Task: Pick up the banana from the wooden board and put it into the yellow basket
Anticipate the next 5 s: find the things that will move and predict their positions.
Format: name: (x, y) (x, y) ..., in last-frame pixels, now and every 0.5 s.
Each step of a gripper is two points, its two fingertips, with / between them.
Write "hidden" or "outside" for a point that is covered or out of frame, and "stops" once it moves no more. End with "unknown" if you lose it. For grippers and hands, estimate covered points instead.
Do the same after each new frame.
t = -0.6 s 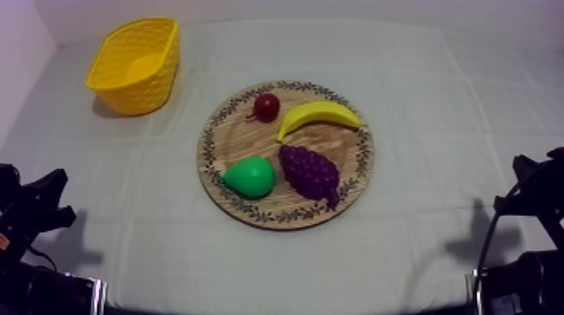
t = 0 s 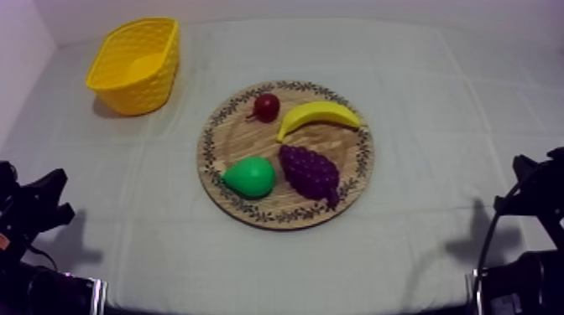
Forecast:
robot's left gripper: (64, 175)/(64, 175) (64, 175)/(64, 175) (60, 169)/(60, 169) (38, 106)/(38, 106) (82, 6)/(82, 6) outside (257, 68)/(257, 68) (243, 66)/(275, 86) (258, 68)/(288, 91) (289, 84)/(309, 110) (292, 100)/(306, 125)

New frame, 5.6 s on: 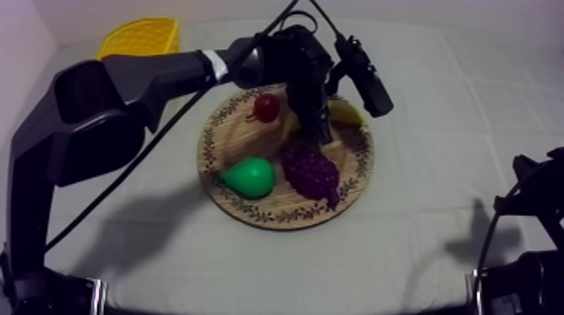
yellow toy banana: (322, 113) (306, 79) (244, 14) (140, 11) (130, 37) (133, 48) (136, 60) (138, 67) stops
robot's left gripper: (305, 108)/(315, 127) (302, 96)/(313, 111) (222, 9)/(238, 21) (121, 30)/(137, 35) (124, 51)/(139, 55) (126, 59)/(143, 64) (130, 58)/(141, 61) (119, 56)/(120, 56) (78, 89)/(78, 89) (71, 166)/(71, 166) (63, 174)/(63, 174)

